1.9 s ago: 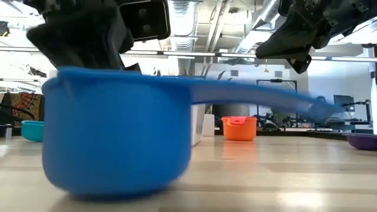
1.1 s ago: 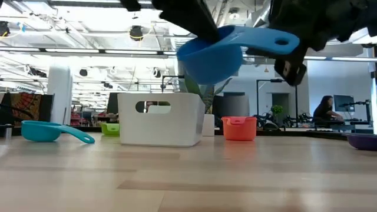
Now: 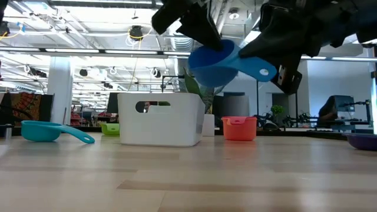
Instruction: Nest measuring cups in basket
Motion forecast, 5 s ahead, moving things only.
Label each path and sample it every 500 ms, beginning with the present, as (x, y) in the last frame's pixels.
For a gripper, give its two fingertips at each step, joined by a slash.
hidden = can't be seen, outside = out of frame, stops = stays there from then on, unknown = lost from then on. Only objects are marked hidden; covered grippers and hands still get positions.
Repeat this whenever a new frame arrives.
blue measuring cup: (226, 64) (237, 76) (243, 91) (243, 104) (242, 109) (238, 119) (237, 123) stops
robot's left gripper: (224, 45)/(224, 45) (206, 32)/(208, 40) (181, 50)/(184, 57) (178, 58)/(181, 66) (179, 58)/(181, 66) (176, 60)/(178, 68) (157, 63)/(158, 72) (128, 44)/(133, 47) (106, 77)/(117, 78) (108, 102)/(119, 102) (96, 113)/(106, 112)
robot's right gripper: (241, 54)/(241, 56) (239, 61)/(239, 61) (246, 83)/(246, 85) (245, 92)/(246, 94) (246, 97)/(248, 103) (242, 91)/(246, 103) (253, 117)/(255, 121) (242, 97)/(243, 102) (236, 85)/(236, 90) (233, 70)/(233, 74) (232, 73)/(233, 77)

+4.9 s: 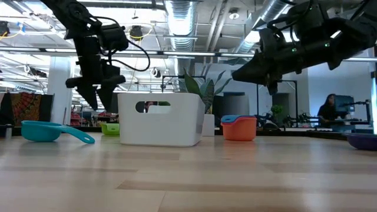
yellow measuring cup: hidden hidden hidden hidden hidden hidden hidden hidden (30, 73) (105, 51) (179, 29)
robot's left gripper: (98, 110)/(108, 111) (100, 107)/(110, 108) (111, 105)/(117, 106) (101, 118)/(105, 118) (82, 96)/(85, 94) (8, 80)/outside outside outside (60, 23)/(59, 22) (153, 18)/(153, 18) (163, 25)/(162, 25)
robot's right gripper: (232, 74)/(233, 77) (232, 69)/(233, 72) (227, 43)/(227, 47) (227, 50)/(228, 54) (225, 29)/(225, 34) (234, 13)/(234, 19) (240, 14)/(240, 20) (238, 17)/(238, 23) (232, 26)/(232, 33) (220, 3)/(218, 24) (208, 8)/(207, 24)

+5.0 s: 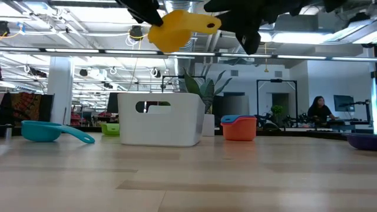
yellow measuring cup: (179, 29) (192, 31) (210, 52) (239, 90) (243, 102) (240, 115) (236, 121) stops
green measuring cup: (112, 129) (112, 129) (112, 129) (112, 129) (112, 129) (112, 129) (112, 129) (112, 129) (115, 121) (118, 106) (122, 92)
robot's left gripper: (163, 25)/(162, 25) (174, 24)/(174, 24) (175, 26)/(174, 24) (169, 53)/(169, 52) (168, 58)/(169, 57) (168, 59)/(168, 57) (153, 72)/(153, 72) (114, 107)/(119, 108) (105, 121)/(111, 122) (105, 130)/(106, 130) (119, 101)/(119, 101)
robot's right gripper: (208, 8)/(207, 24) (203, 14)/(203, 25) (214, 38)/(215, 38) (247, 84)/(247, 85) (247, 93)/(248, 96) (235, 88)/(237, 94) (236, 82)/(239, 90) (246, 57)/(248, 65) (246, 64)/(249, 71) stops

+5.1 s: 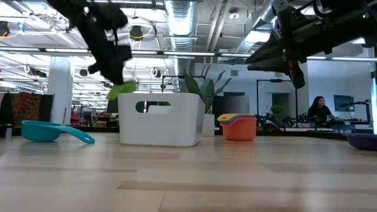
green measuring cup: (123, 90) (152, 67) (181, 45) (205, 29) (213, 36) (216, 39) (218, 35) (219, 37) (230, 56) (235, 89) (234, 105)
robot's left gripper: (124, 90)/(124, 90) (148, 49)/(149, 49) (181, 31)/(181, 31) (205, 37)/(205, 37) (209, 46)/(209, 46) (209, 45)/(209, 45) (209, 41)/(210, 41) (210, 41)/(211, 39) (199, 55)/(205, 51) (185, 74)/(189, 73) (176, 82)/(181, 81)
robot's right gripper: (245, 61)/(248, 68) (241, 10)/(241, 25) (239, 16)/(241, 29) (235, 22)/(238, 33) (230, 29)/(233, 39) (226, 33)/(229, 42) (225, 33)/(227, 41) (226, 36)/(226, 37) (238, 55)/(238, 55) (244, 79)/(244, 79) (235, 96)/(236, 97)

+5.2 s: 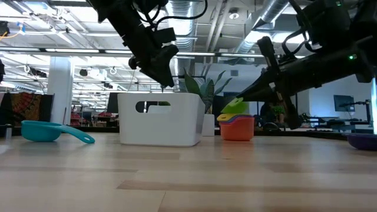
green measuring cup: (235, 107) (236, 109) (234, 118) stops
teal measuring cup: (51, 131) (51, 131) (51, 131) (51, 131) (51, 131) (51, 131) (50, 131) (62, 109) (95, 53) (127, 35) (157, 42)
robot's left gripper: (170, 84)/(174, 85) (170, 84)/(174, 85) (170, 84)/(174, 85) (147, 83)/(150, 84) (80, 103)/(85, 103) (52, 111)/(53, 113) (45, 119)/(44, 121) (40, 126)/(40, 126) (71, 72)/(71, 72) (148, 38)/(148, 38) (175, 45)/(175, 45)
robot's right gripper: (237, 96)/(237, 98) (235, 95)/(238, 104) (232, 93)/(236, 104) (246, 73)/(248, 79) (248, 61)/(250, 68) (249, 65)/(251, 71) (250, 66)/(251, 72) (250, 65)/(251, 71) (243, 45)/(243, 56) (197, 15)/(198, 35) (193, 20)/(194, 35)

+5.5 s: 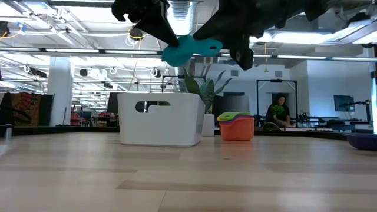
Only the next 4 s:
teal measuring cup: (188, 49) (209, 65) (229, 81) (242, 98) (242, 109) (236, 114) stops
robot's left gripper: (179, 44)/(179, 44) (172, 44)/(173, 45) (150, 49)/(152, 51) (146, 53)/(148, 54) (146, 54)/(148, 55) (146, 54)/(148, 55) (144, 56)/(147, 57) (141, 61)/(143, 63) (155, 85)/(157, 87)
robot's right gripper: (197, 36)/(198, 45) (198, 38)/(198, 38) (237, 54)/(237, 54) (245, 90)/(246, 91) (245, 100)/(247, 104) (236, 89)/(238, 96) (236, 85)/(238, 91) (244, 71)/(244, 77) (276, 108)/(278, 111)

